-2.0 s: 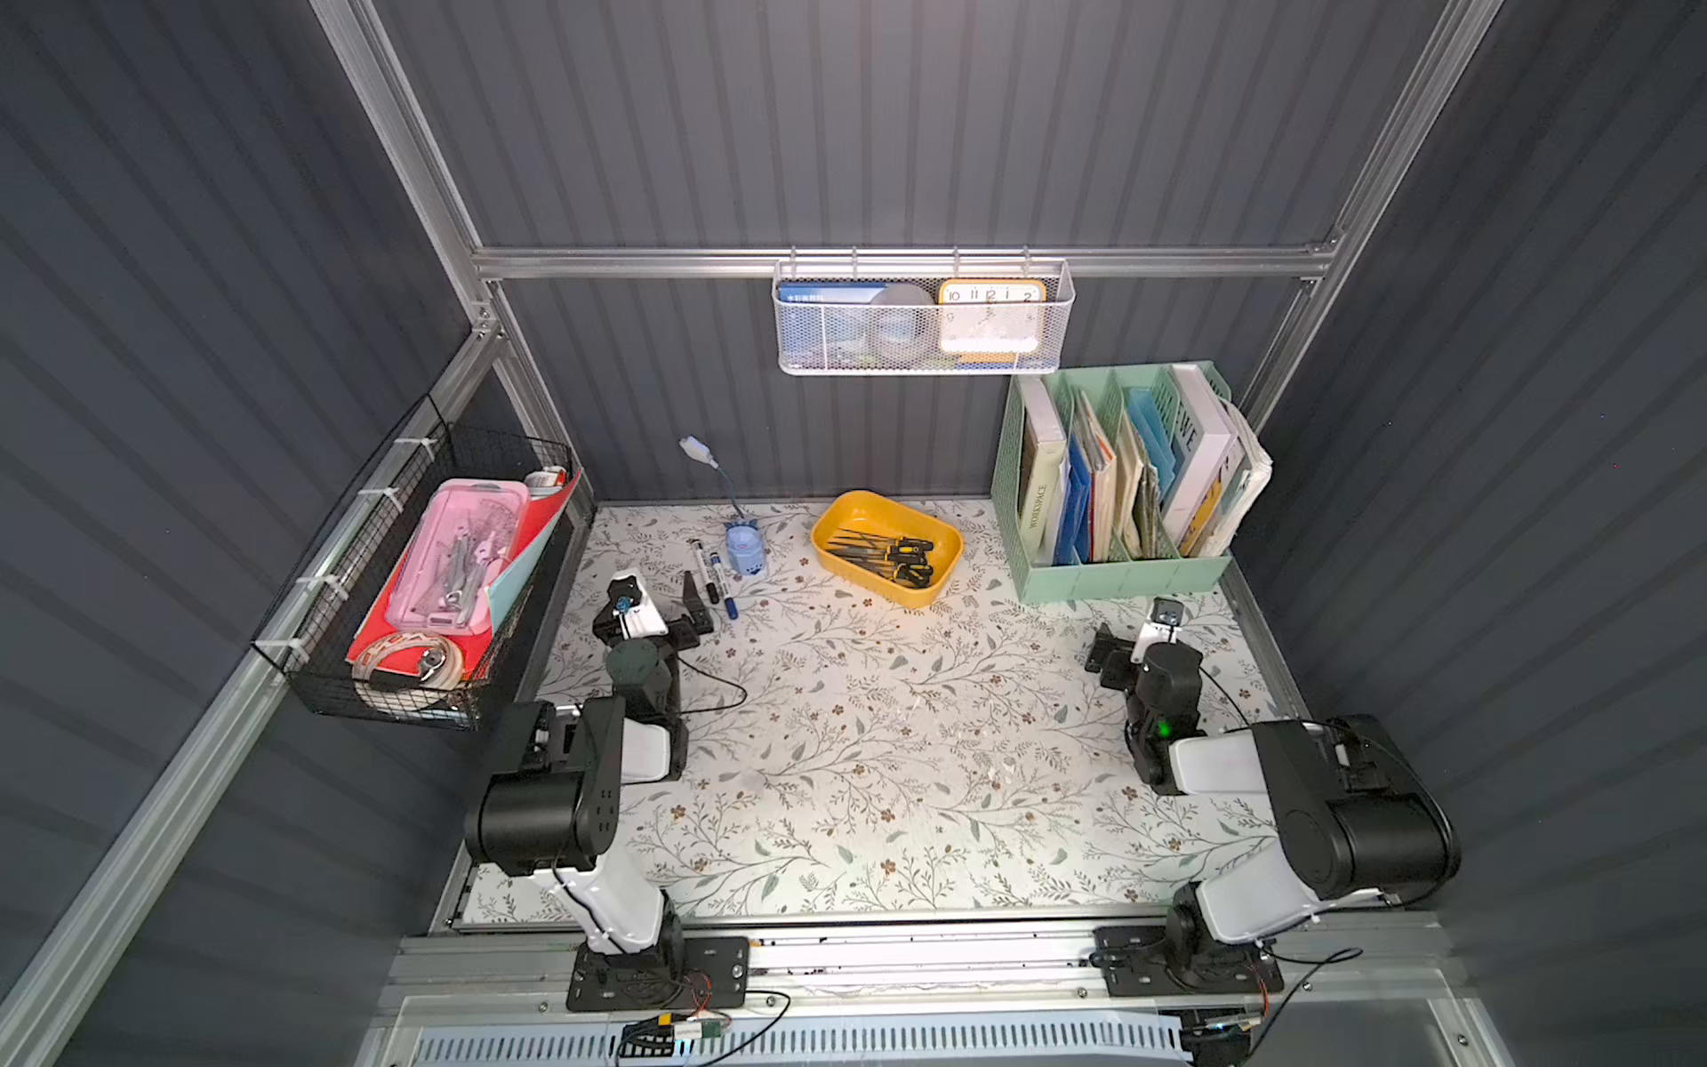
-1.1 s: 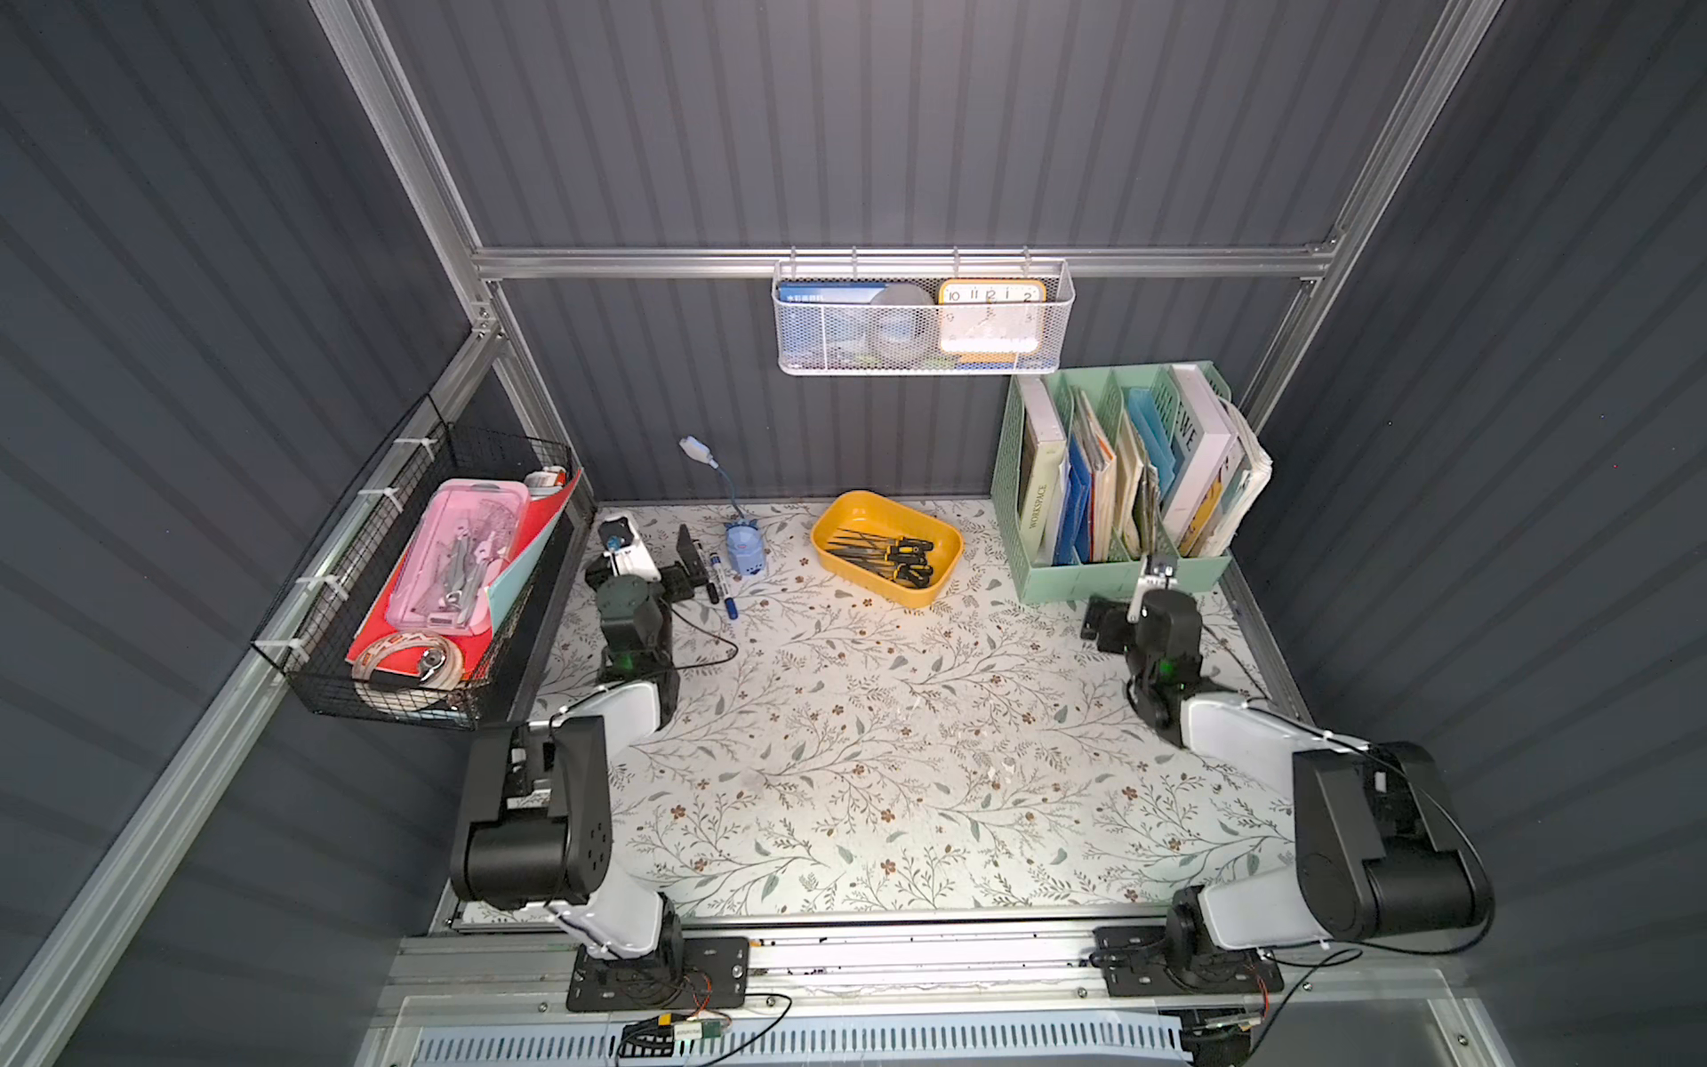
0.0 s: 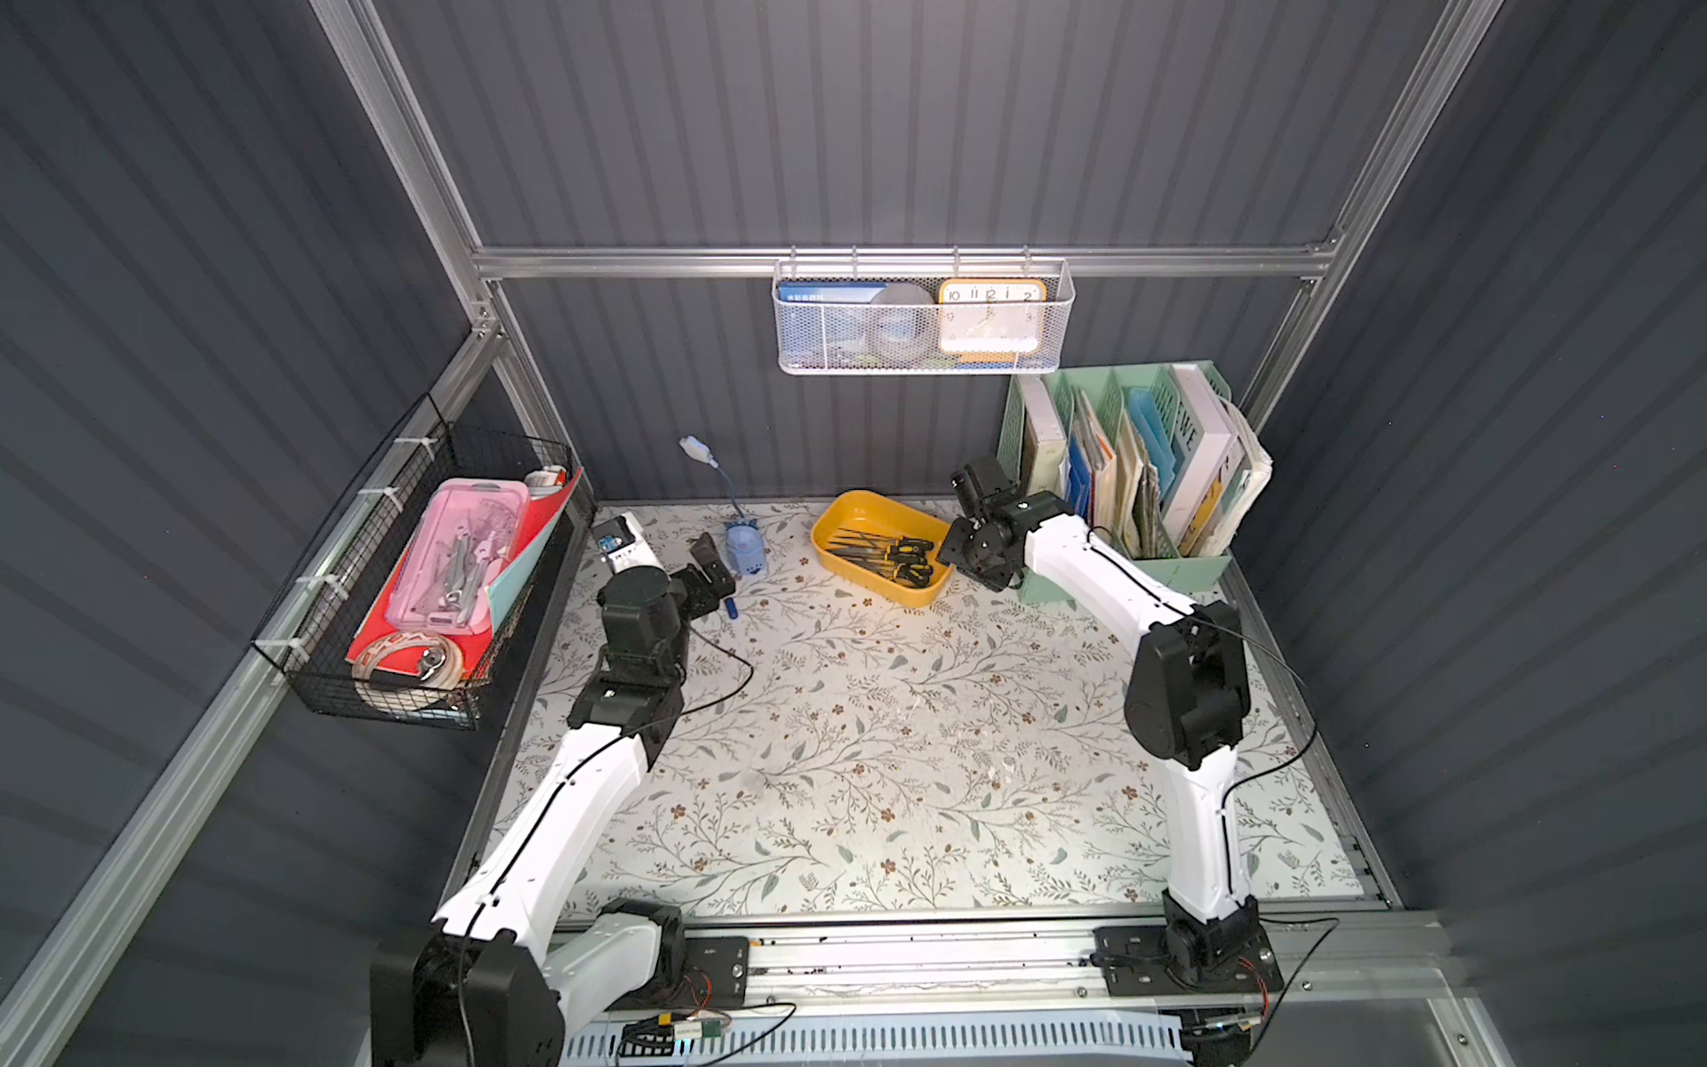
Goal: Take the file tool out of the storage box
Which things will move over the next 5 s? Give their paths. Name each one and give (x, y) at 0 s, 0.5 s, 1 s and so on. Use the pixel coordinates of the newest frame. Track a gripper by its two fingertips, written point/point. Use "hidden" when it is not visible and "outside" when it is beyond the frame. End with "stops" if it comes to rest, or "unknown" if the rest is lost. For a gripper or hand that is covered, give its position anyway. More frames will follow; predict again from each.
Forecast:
yellow storage box: (886, 547) (886, 547) (886, 549) (868, 586) (864, 641) (864, 691) (864, 691) (872, 686) (887, 676) stops
file with black-yellow handle: (883, 555) (883, 555) (883, 557) (868, 596) (864, 650) (864, 699) (864, 699) (874, 695) (893, 687) stops
file with black-yellow handle: (883, 558) (883, 558) (883, 560) (870, 603) (869, 660) (872, 710) (872, 710) (883, 704) (903, 692) stops
file with black-yellow handle: (883, 550) (883, 550) (883, 552) (864, 588) (855, 644) (851, 694) (851, 694) (861, 690) (880, 684) stops
file with black-yellow handle: (880, 552) (880, 552) (880, 554) (863, 593) (858, 649) (856, 699) (856, 699) (866, 695) (885, 687) stops
file with black-yellow handle: (886, 544) (886, 544) (886, 546) (860, 583) (848, 638) (843, 688) (843, 688) (852, 686) (870, 682) stops
robot's left gripper: (636, 566)/(704, 538) (643, 573)/(709, 545) (644, 574)/(710, 545) (648, 562)/(715, 536) (711, 561)/(774, 564) (807, 589)/(852, 606) (842, 620)/(869, 635) (853, 623)/(862, 627) (859, 616)/(865, 617) (843, 579)/(873, 583) (828, 576)/(860, 579)
robot's right gripper: (946, 556)/(979, 573) (931, 565)/(956, 578) (933, 581)/(948, 589) (933, 597)/(937, 598) (936, 667)/(948, 666) (941, 646)/(969, 642) (982, 661)/(1011, 661) (982, 660)/(1011, 660) (982, 661)/(1012, 663) (954, 663)/(987, 667) (948, 682)/(970, 685)

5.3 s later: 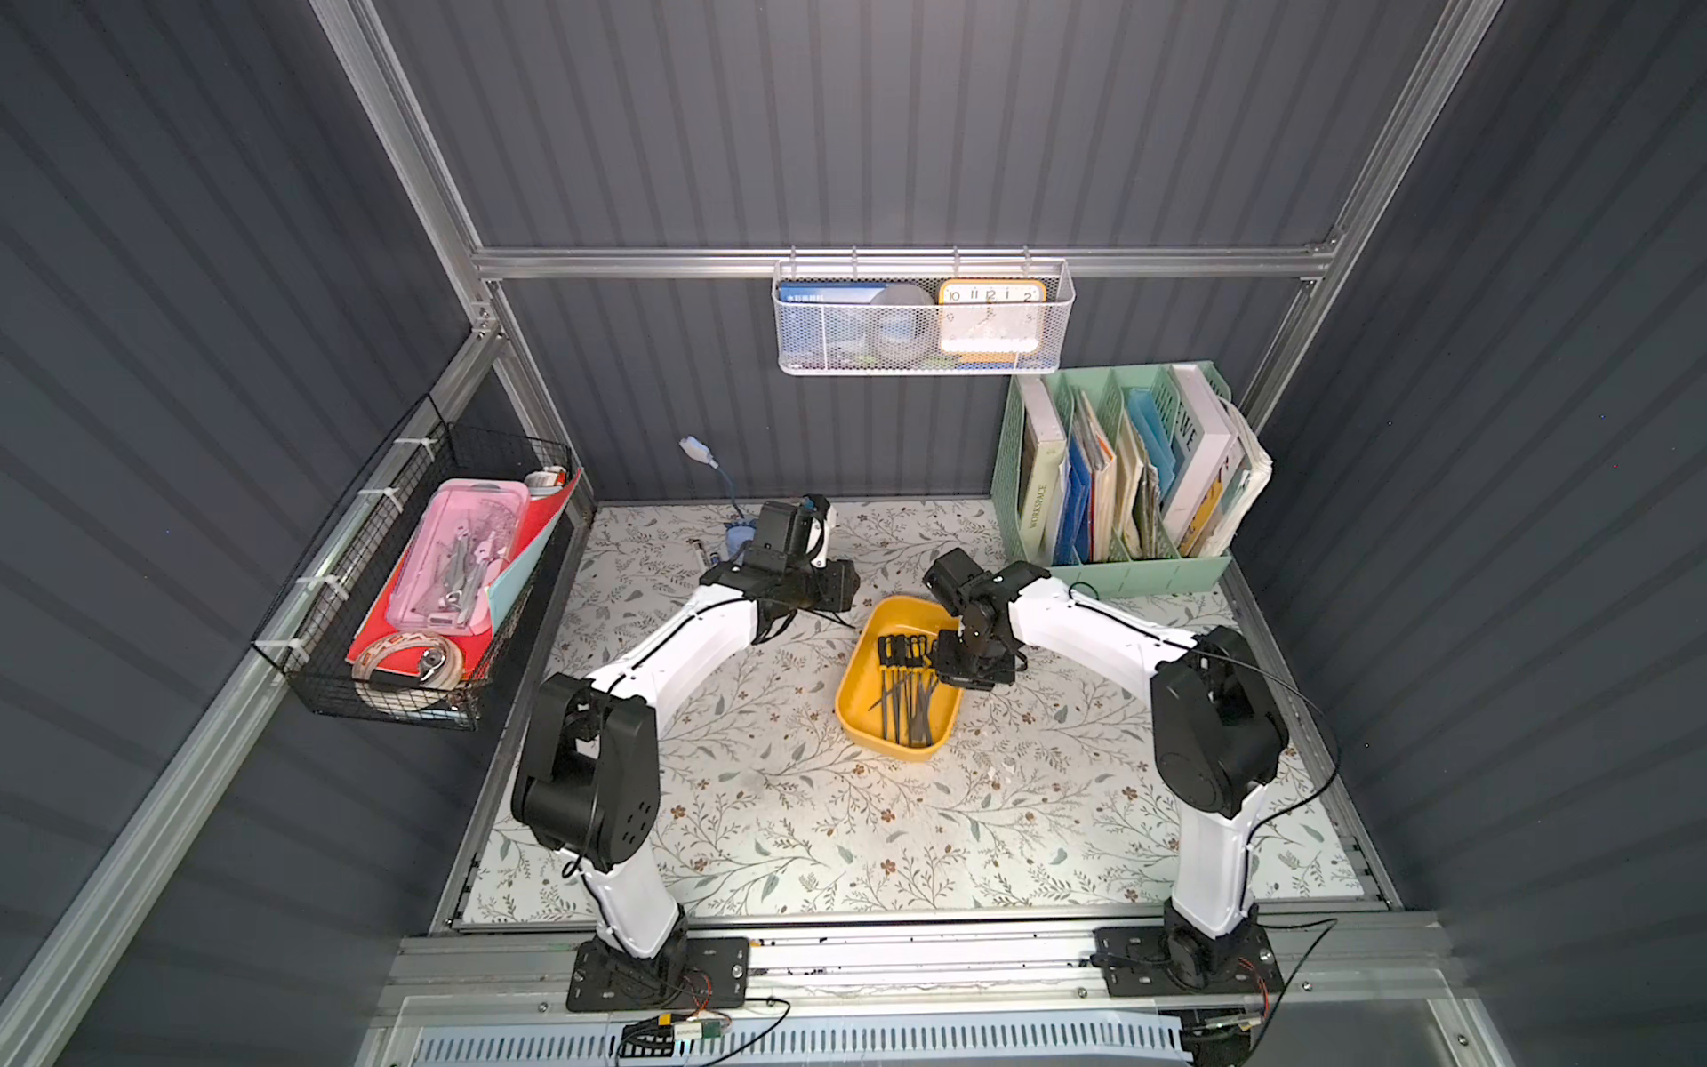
yellow storage box: (901, 678) (966, 684) (1028, 690) (1067, 694) stops
file with black-yellow handle: (907, 688) (966, 695) (1023, 700) (1059, 702) (1059, 702) (1059, 702) (1059, 702) (1049, 685) (1031, 653) (976, 697) (964, 717)
file with black-yellow handle: (915, 691) (971, 694) (1026, 697) (1062, 699) stops
file with black-yellow handle: (893, 686) (948, 697) (1002, 705) (1038, 707) stops
file with black-yellow handle: (899, 688) (955, 698) (1010, 705) (1046, 707) stops
file with black-yellow handle: (886, 686) (935, 698) (987, 708) (1024, 710) stops
robot's right gripper: (957, 684)/(965, 685) (993, 683)/(999, 683) (1086, 679)/(1091, 679) (1099, 666)/(1127, 665) (1043, 650)/(1075, 648) (1043, 674)/(1070, 672) (1040, 670)/(1058, 668) (1044, 667)/(1054, 666) (1023, 605)/(1034, 605) (961, 658)/(970, 658) (957, 674)/(967, 675)

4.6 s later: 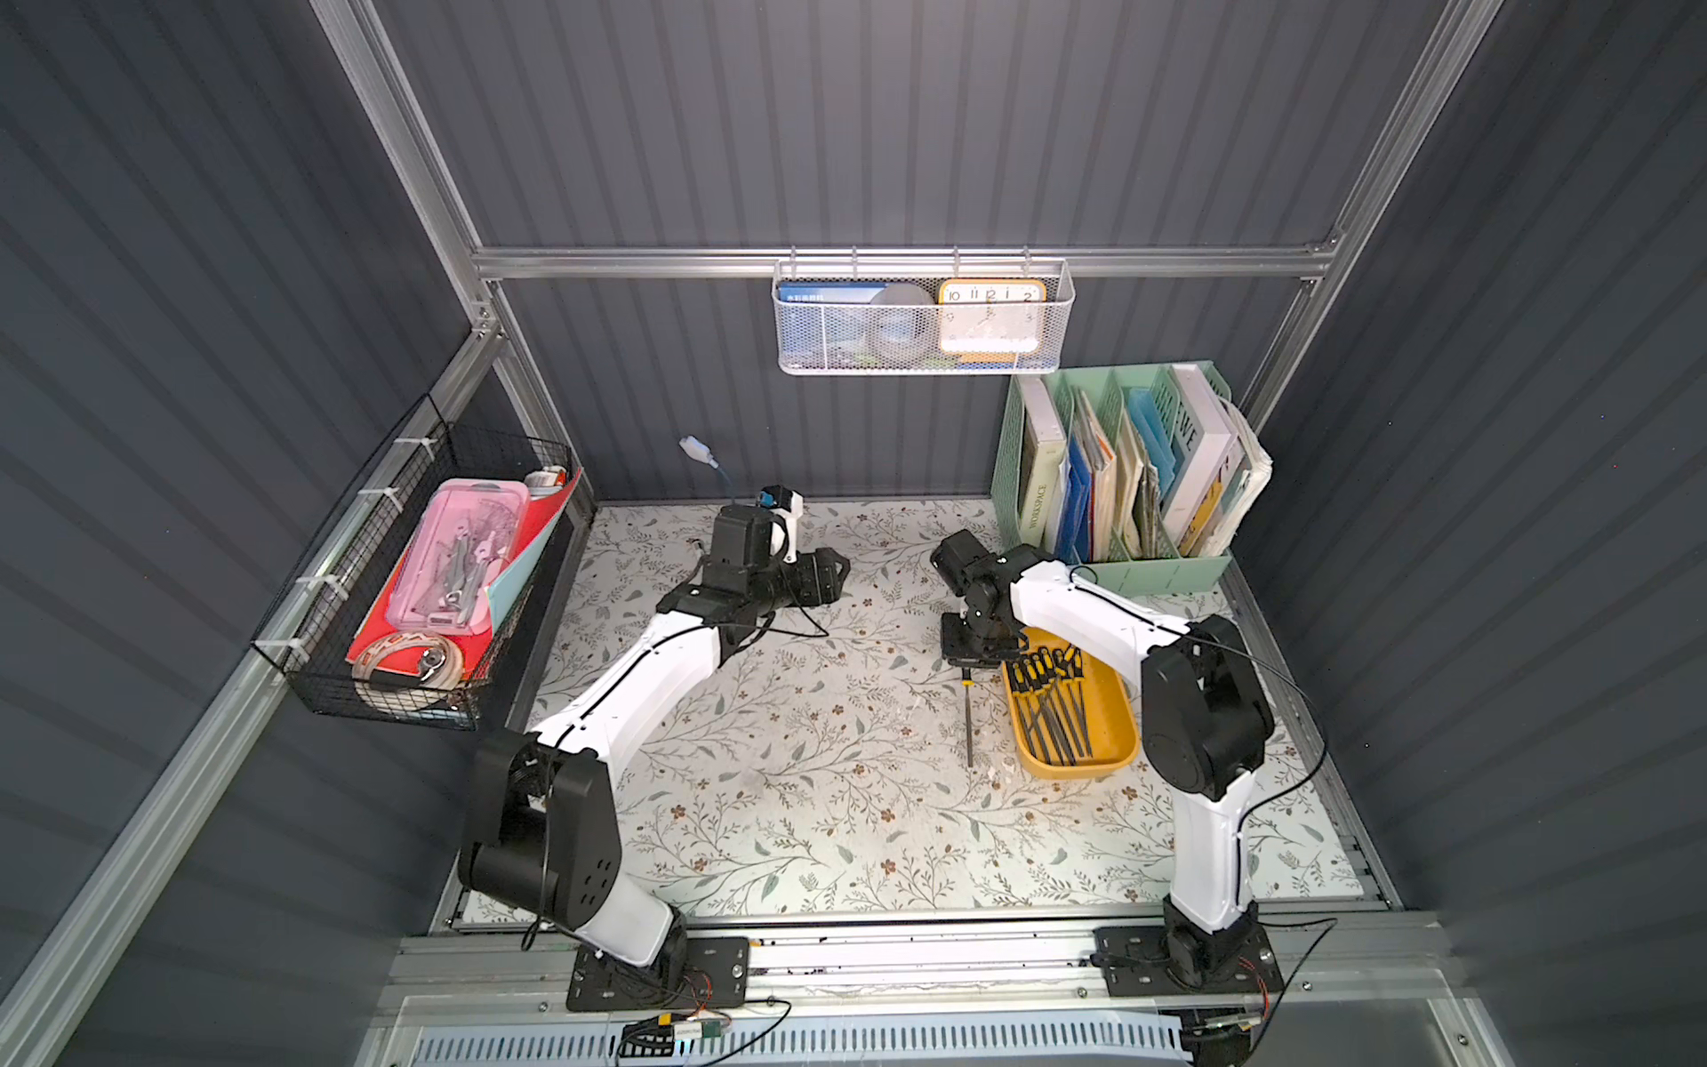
file with black-yellow handle: (1062, 699) (1062, 699) (1062, 699) (1062, 699) (1062, 699) (1060, 686) (1057, 655) (985, 671) (945, 702) (942, 718) (942, 723)
robot's right gripper: (961, 664)/(970, 664) (956, 678)/(966, 678) (954, 668)/(976, 669) (1075, 628)/(1100, 635) (1064, 651)/(1090, 658) (1062, 656)/(1074, 659) (1062, 619)/(1073, 622) (984, 621)/(996, 622) (930, 670)/(942, 670) (933, 680)/(944, 680) (930, 684)/(946, 684)

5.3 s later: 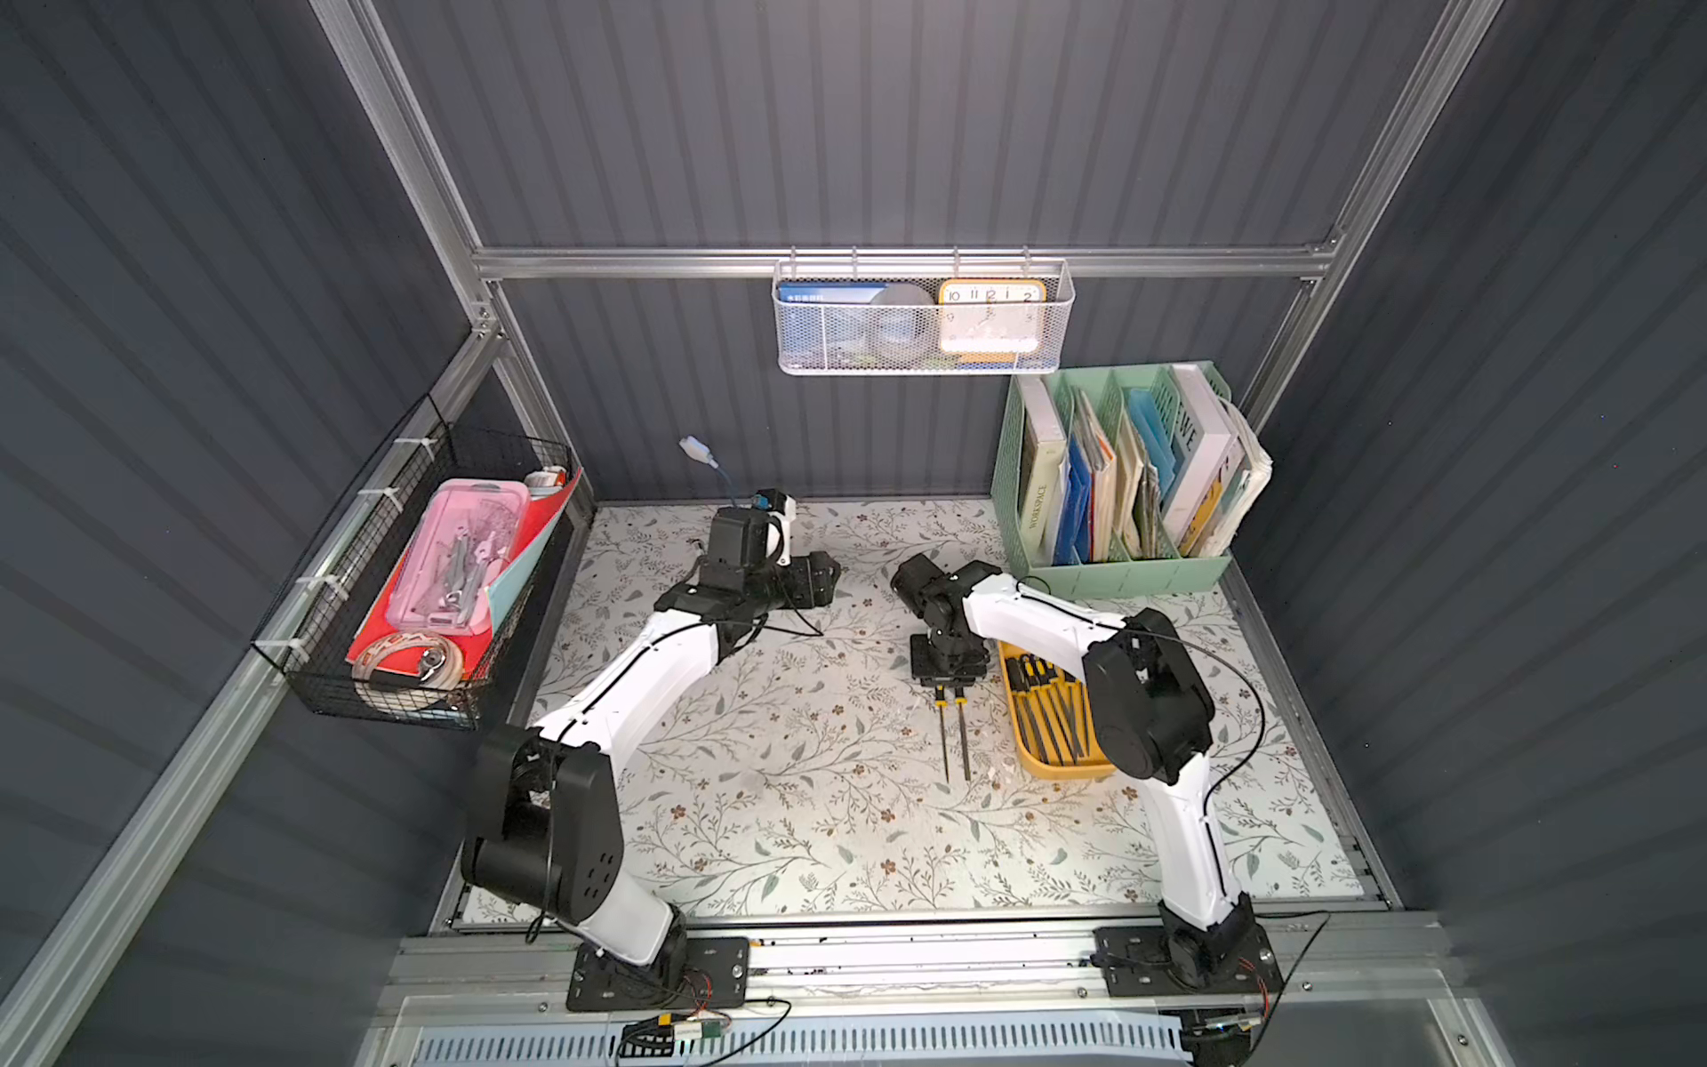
file with black-yellow handle: (1038, 707) (1038, 707) (1038, 707) (1038, 707) (1034, 708) (1031, 701) (998, 693) (923, 707) (923, 720) stops
robot's right gripper: (930, 684)/(950, 684) (1030, 610)/(1045, 613) (1008, 653)/(1028, 658) (1010, 663)/(1028, 667) (1010, 668)/(1028, 672) (1013, 670)/(1022, 672) (1009, 618)/(1019, 619) (917, 659)/(928, 660) (914, 670)/(925, 670) (913, 677)/(927, 678) (943, 634)/(967, 637)

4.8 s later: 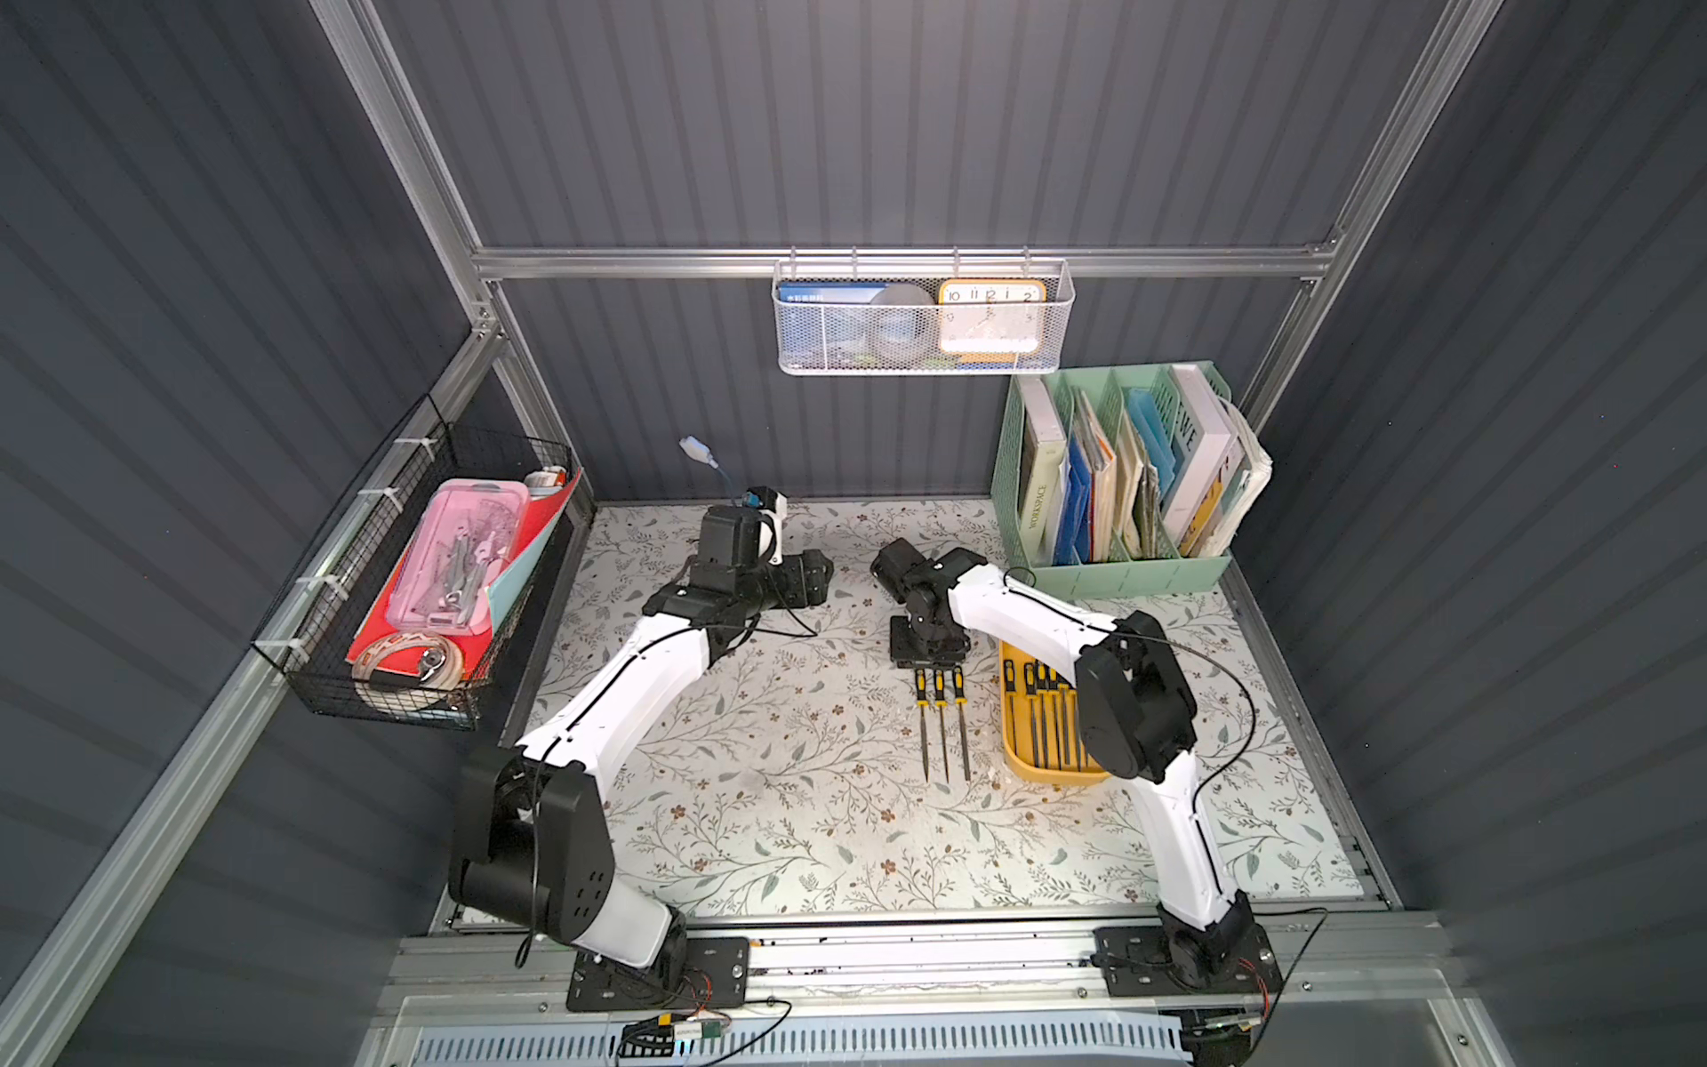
file with black-yellow handle: (1032, 712) (1032, 712) (1030, 712) (1029, 712) (1029, 712) (1029, 712) (1029, 699) (1016, 685) (916, 703) (900, 717) (901, 725)
robot's right gripper: (908, 663)/(930, 664) (1023, 638)/(1047, 644) (1004, 669)/(1028, 673) (1002, 671)/(1021, 674) (1016, 674)/(1034, 674) (1015, 675)/(1034, 675) (1017, 683)/(1027, 684) (1015, 632)/(1025, 632) (906, 658)/(917, 659) (894, 678)/(904, 679) (896, 692)/(906, 693)

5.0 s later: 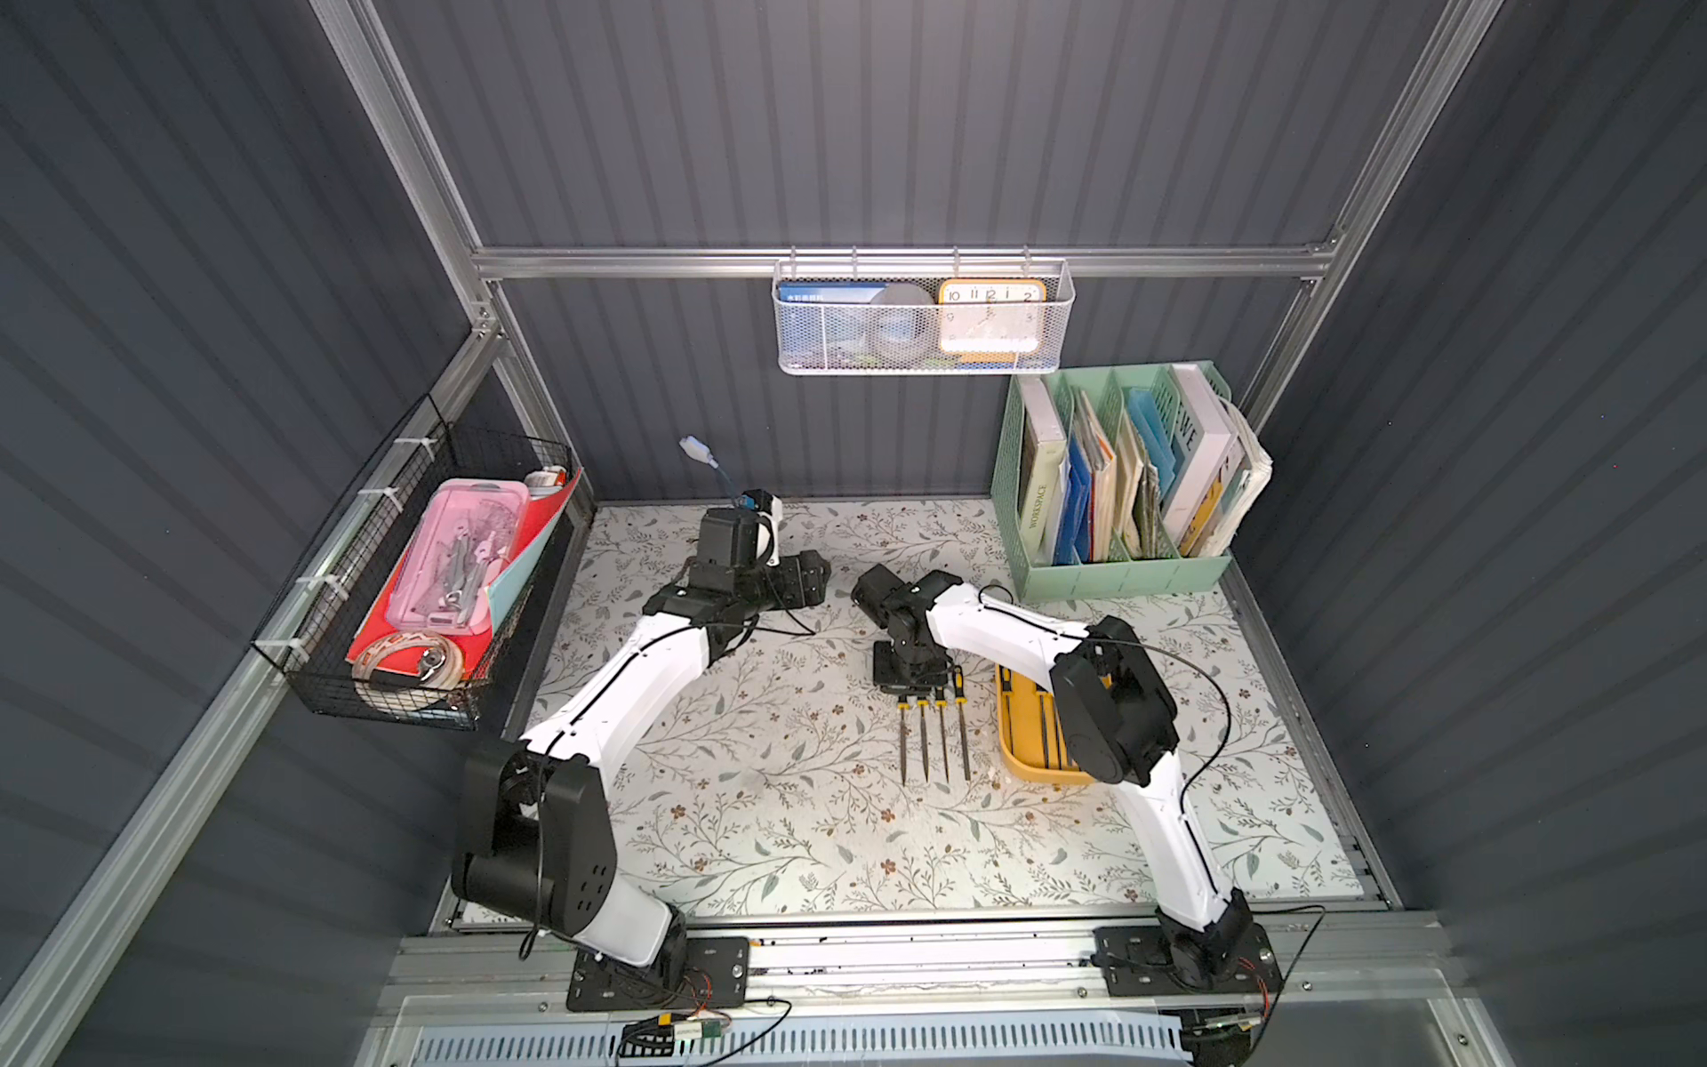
file with black-yellow handle: (1008, 710) (1008, 710) (1008, 710) (1008, 710) (1012, 710) (1016, 710) (938, 689) (880, 718) stops
robot's right gripper: (896, 692)/(906, 693) (886, 672)/(906, 673) (1025, 627)/(1052, 635) (1004, 660)/(1032, 667) (988, 672)/(1015, 675) (1007, 676)/(1016, 676) (963, 613)/(973, 614) (876, 674)/(886, 674) (875, 685)/(885, 685) (871, 686)/(887, 686) (934, 622)/(965, 626)

